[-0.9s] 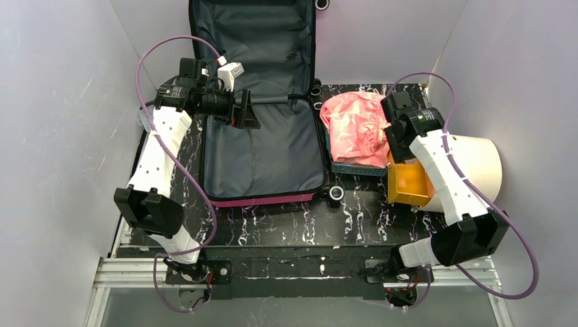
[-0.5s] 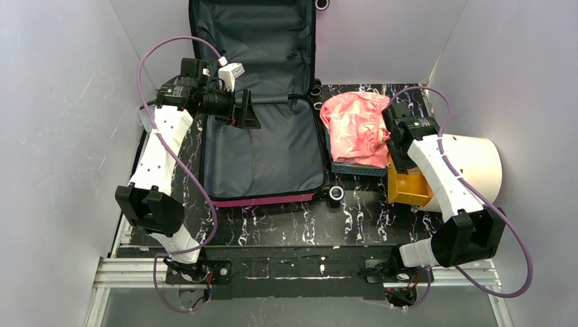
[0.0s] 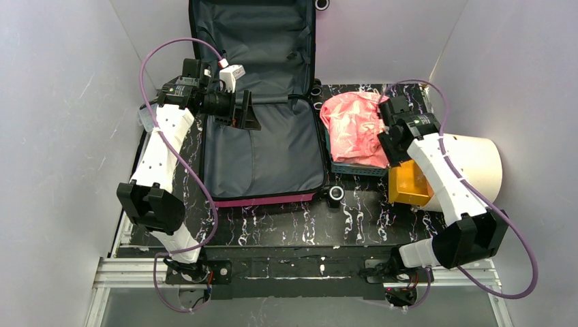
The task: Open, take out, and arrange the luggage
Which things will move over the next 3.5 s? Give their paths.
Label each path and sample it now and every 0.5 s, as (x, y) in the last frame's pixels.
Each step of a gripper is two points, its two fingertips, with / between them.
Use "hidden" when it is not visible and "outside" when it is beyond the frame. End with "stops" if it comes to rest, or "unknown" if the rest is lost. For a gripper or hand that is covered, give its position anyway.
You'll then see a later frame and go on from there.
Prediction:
yellow drawer: (412, 173) (412, 173) (419, 173) (430, 173) stops
robot's left gripper: (244, 121)/(260, 128) (244, 121)/(260, 128) (245, 121)/(261, 128) (244, 121)/(260, 127) (243, 121)/(259, 127) (213, 139)/(235, 147) (189, 167)/(215, 171) (191, 173)/(217, 179)
robot's right gripper: (398, 164)/(416, 157) (378, 171)/(382, 152) (394, 178)/(395, 163) (414, 181)/(415, 166) (404, 171)/(406, 144) (348, 142)/(369, 122) (347, 158)/(372, 146) (355, 162)/(381, 153)

